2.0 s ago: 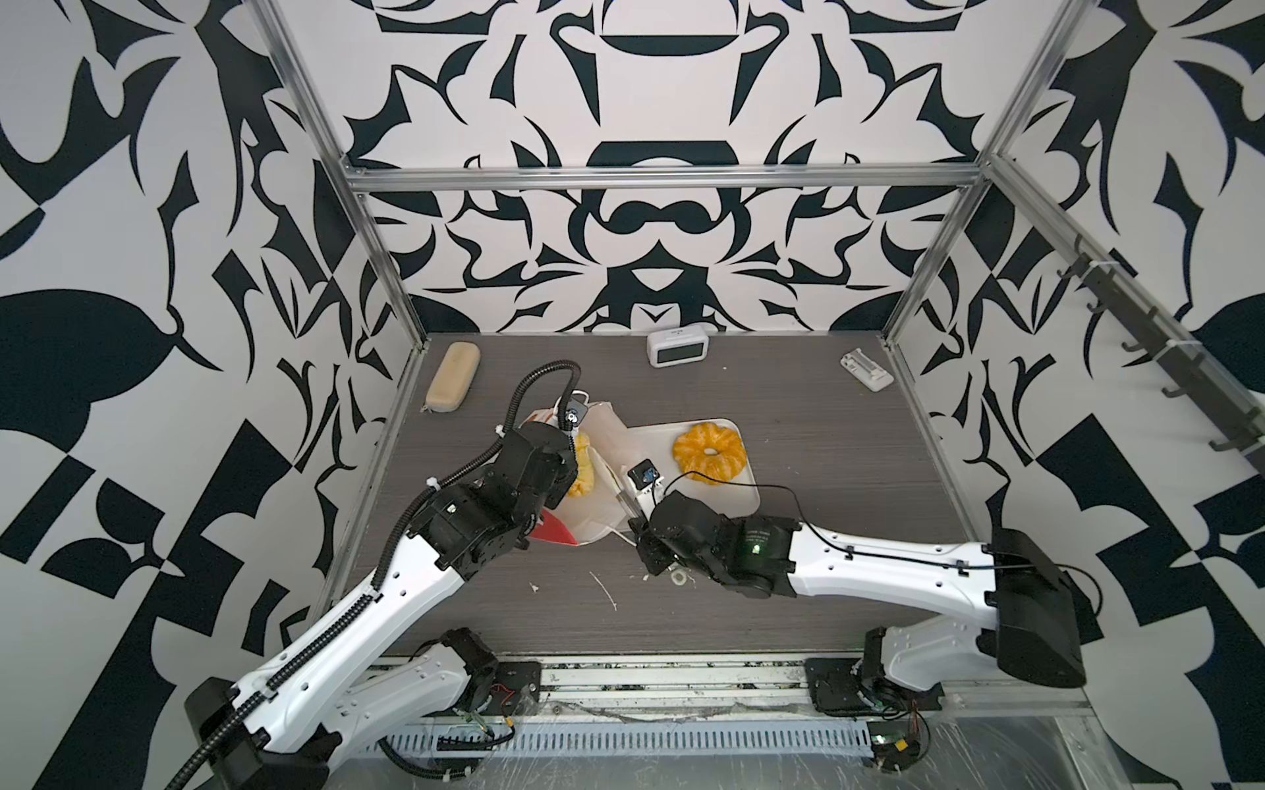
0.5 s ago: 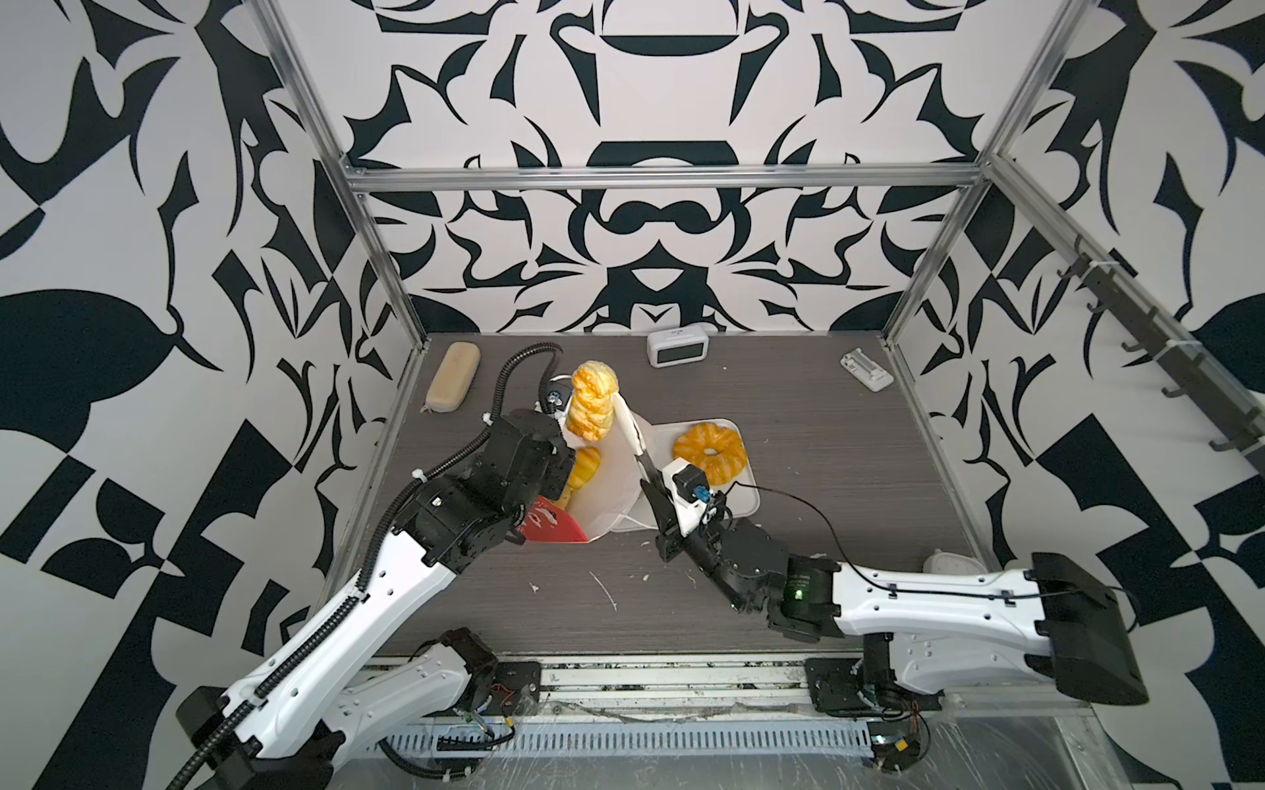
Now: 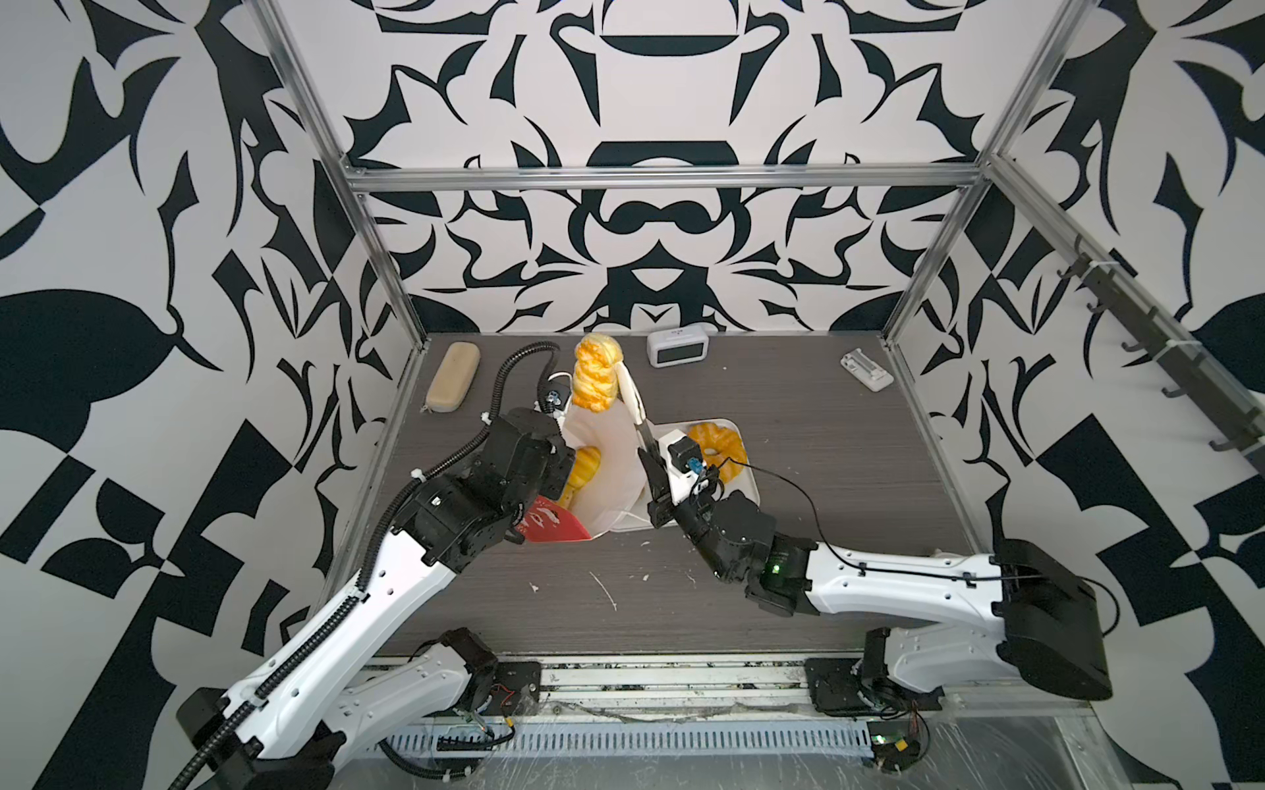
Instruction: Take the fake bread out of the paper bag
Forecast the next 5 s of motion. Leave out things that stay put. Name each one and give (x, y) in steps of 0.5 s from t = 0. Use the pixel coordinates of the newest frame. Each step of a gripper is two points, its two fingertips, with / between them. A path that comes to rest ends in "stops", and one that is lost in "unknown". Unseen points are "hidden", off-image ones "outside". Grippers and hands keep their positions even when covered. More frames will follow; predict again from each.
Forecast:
red and white paper bag: (579, 472) (581, 466) (579, 465) (579, 460) (576, 459) (554, 446) (538, 444) stops
white-tipped tongs: (648, 440) (654, 405) (655, 386) (693, 365) (760, 379) (743, 453) (720, 500) (708, 501) (709, 488) (713, 475) (711, 477)
twisted bread roll: (597, 371) (615, 330) (624, 307) (670, 278) (729, 295) (700, 391) (675, 451) (652, 464) stops
round striped bun: (579, 470) (579, 470) (577, 466) (577, 466) (573, 466) hidden (532, 460) stops
robot's left gripper: (552, 437)/(552, 437) (552, 438)/(552, 438) (552, 441)/(552, 441) (557, 441)/(557, 441) (541, 436)/(541, 436) (510, 413)/(510, 413) (498, 416)/(498, 416) (497, 422)/(497, 422) (498, 424)/(498, 424) stops
robot's right gripper: (640, 449)/(651, 443) (649, 417)/(660, 412) (646, 397)/(657, 393) (674, 376)/(685, 372) (755, 398)/(766, 394) (738, 481)/(748, 478) (716, 514)/(725, 511) (697, 512)/(705, 509) (696, 501)/(704, 498) (704, 491)/(722, 485) (707, 487)/(723, 483)

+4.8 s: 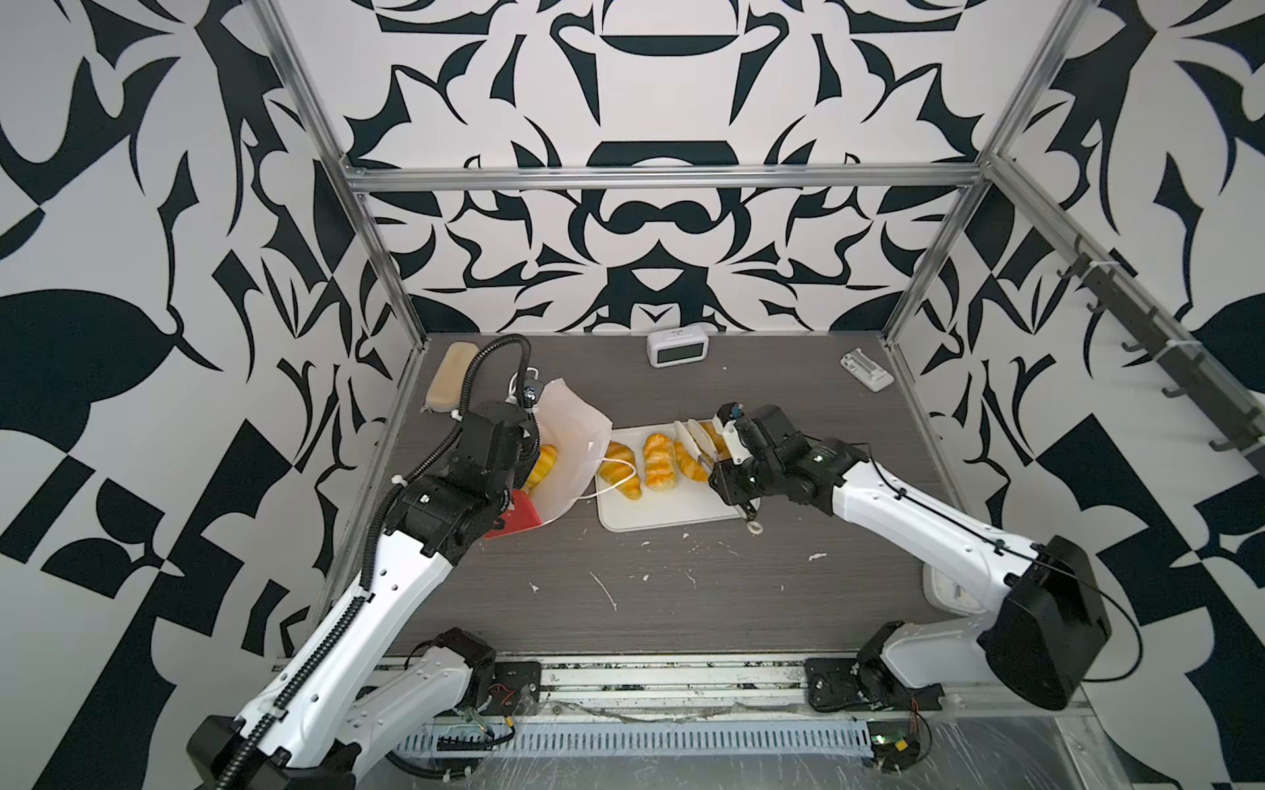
red and white paper bag: (542, 454) (538, 452) (536, 450) (534, 450) (553, 453) (557, 458) (532, 464) (515, 473) stops
white-tipped tongs: (714, 468) (708, 488) (702, 492) (710, 478) (701, 460) (678, 487) (634, 536) (592, 561) (588, 540) (584, 522) (576, 516)
robot's left gripper: (504, 426)/(504, 426) (509, 425)/(509, 425) (512, 426)/(512, 426) (514, 426)/(514, 426) (545, 432)/(545, 432) (569, 445)/(569, 445) (555, 462)/(555, 462) (550, 473)/(550, 473) (548, 479)/(548, 479) stops
robot's right gripper: (710, 483)/(727, 478) (701, 500)/(716, 496) (692, 503)/(706, 499) (698, 495)/(713, 490) (703, 460)/(718, 454) (679, 493)/(691, 485) (631, 548)/(642, 540) (589, 579)/(599, 569) (595, 545)/(606, 538) (580, 534)/(594, 529) (566, 525)/(583, 523)

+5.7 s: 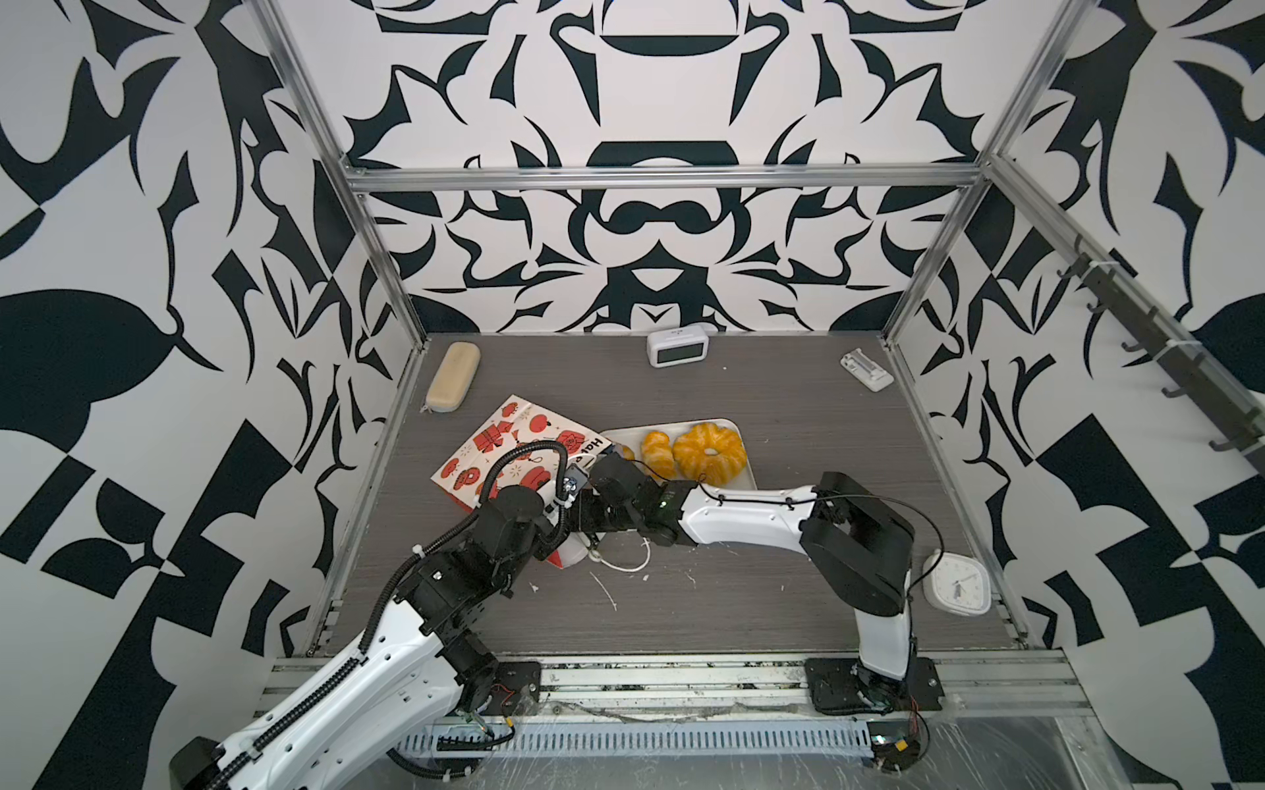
white-tipped tongs: (565, 506) (562, 500) (557, 496) (557, 496) (581, 510) (593, 515) (609, 524) (637, 548) (681, 561) (722, 563) (732, 561)
round striped bun: hidden hidden hidden hidden hidden hidden hidden (591, 502) (621, 500) (670, 498) (688, 498)
robot's right gripper: (558, 509)/(579, 510) (553, 505)/(573, 507) (549, 501)/(565, 503) (554, 503)/(565, 505) (571, 515)/(580, 517) (588, 520)/(596, 522) (602, 527)/(610, 529) (631, 559)/(639, 558) (680, 572)/(688, 570) (721, 571)/(730, 570) (721, 563)/(731, 563)

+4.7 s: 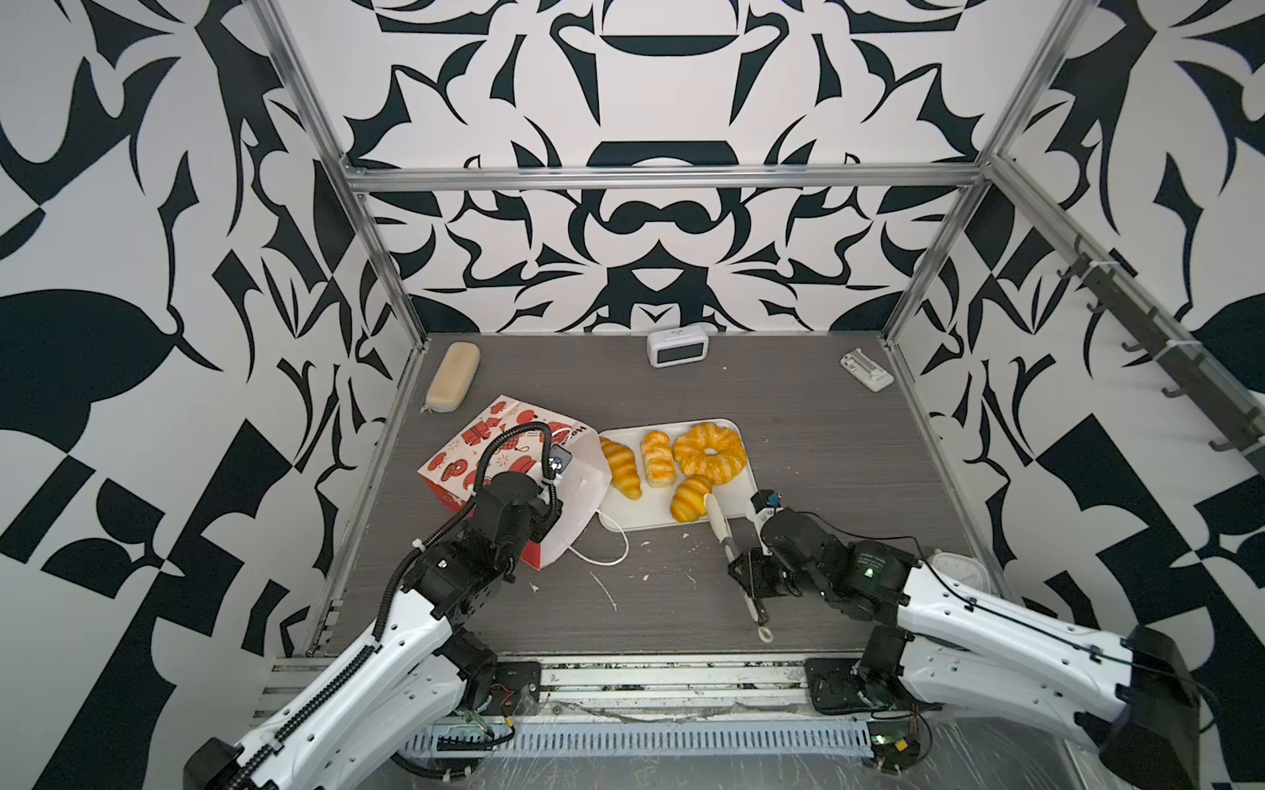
red and white paper bag: (514, 476) (514, 476) (514, 476) (516, 476) (517, 476) (517, 473) (516, 466) (517, 457) (519, 455) (522, 448) (523, 434)
white-tipped tongs: (735, 563) (730, 560) (729, 557) (745, 557) (667, 564) (606, 570) (574, 572) (568, 566) (572, 558) (563, 553) (556, 548)
robot's left gripper: (540, 474)/(540, 474) (540, 474)/(540, 474) (541, 474)/(541, 474) (543, 475)/(543, 475) (545, 476)/(545, 476) (546, 469)/(546, 469) (546, 444)/(546, 444) (569, 423)/(569, 423) (565, 429)/(565, 429) (576, 421)/(576, 421) (580, 400)/(580, 400)
robot's right gripper: (730, 570)/(739, 569) (716, 562)/(726, 562) (716, 563)/(733, 563) (737, 563)/(756, 564) (662, 566)/(679, 557) (596, 586)/(611, 576) (560, 587)/(572, 577) (555, 563)/(566, 557) (557, 566)/(568, 560) (554, 560)/(564, 556) (544, 549)/(553, 546)

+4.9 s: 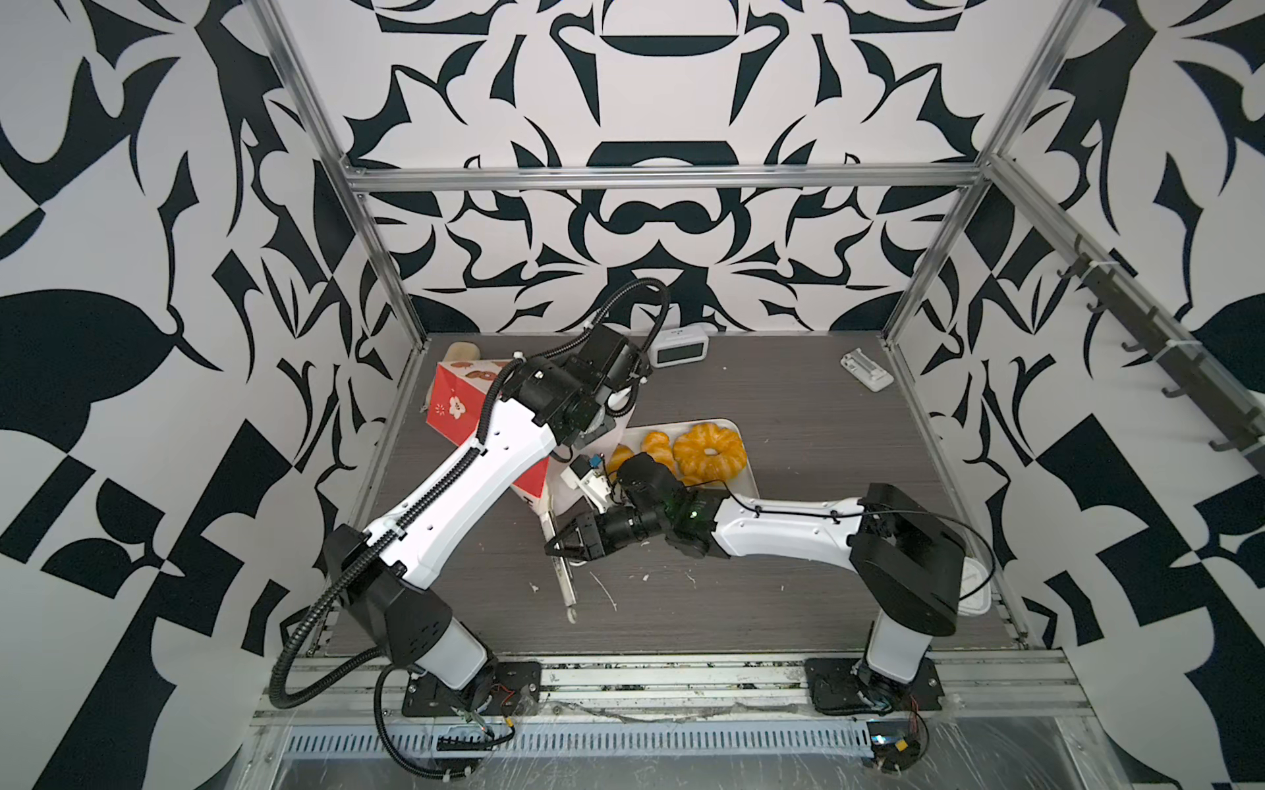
red and white paper bag: (524, 431) (522, 446) (518, 470) (518, 494) (522, 492) (517, 485) (513, 479) (513, 473) stops
white-tipped tongs: (555, 547) (559, 553) (599, 549) (607, 569) (605, 559) (595, 550) (585, 541) (582, 538) (570, 537) (559, 535) (559, 521)
robot's left gripper: (578, 404)/(578, 404) (573, 419)/(573, 419) (532, 465)/(532, 465) (531, 490)/(531, 490) (537, 488)/(537, 488) (535, 492)/(535, 492) (543, 485)/(543, 485) (550, 482)/(550, 482) stops
robot's right gripper: (546, 553)/(555, 549) (551, 556)/(561, 553) (590, 557)/(603, 550) (604, 584)/(618, 574) (600, 567)/(614, 560) (588, 555)/(601, 555) (574, 548)/(588, 549) (567, 542)/(582, 544) (563, 566)/(578, 566) (553, 545)/(568, 546) (556, 517)/(572, 521)

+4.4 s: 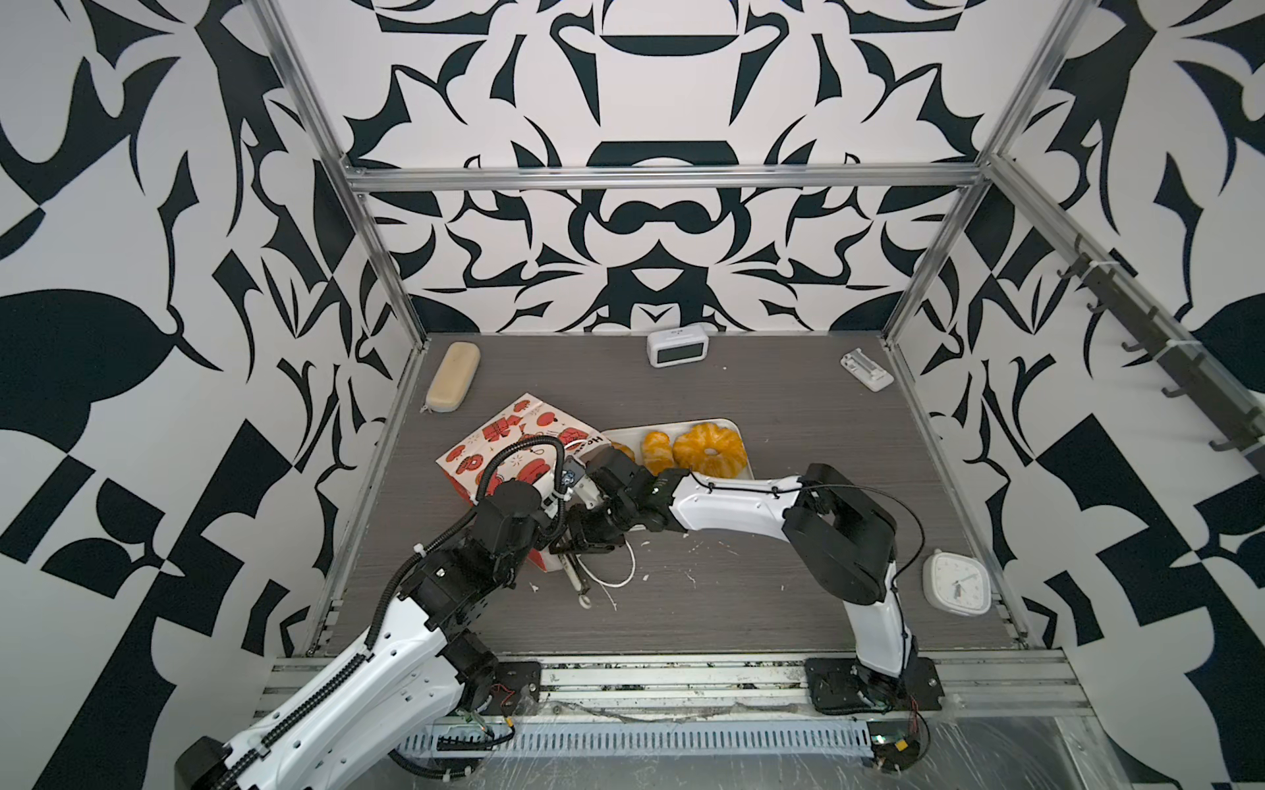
white-tipped tongs: (559, 537) (559, 524) (559, 511) (562, 500) (560, 494) (561, 487) (569, 494) (574, 519) (589, 535) (611, 549) (636, 577)
robot's right gripper: (551, 549)/(566, 550) (557, 522)/(573, 525) (555, 515)/(570, 520) (551, 507)/(564, 514) (551, 502)/(562, 511) (549, 496)/(557, 503) (557, 503)/(563, 508) (566, 531)/(573, 535) (588, 546)/(596, 550) (605, 555)/(612, 559) (635, 586)/(643, 588)

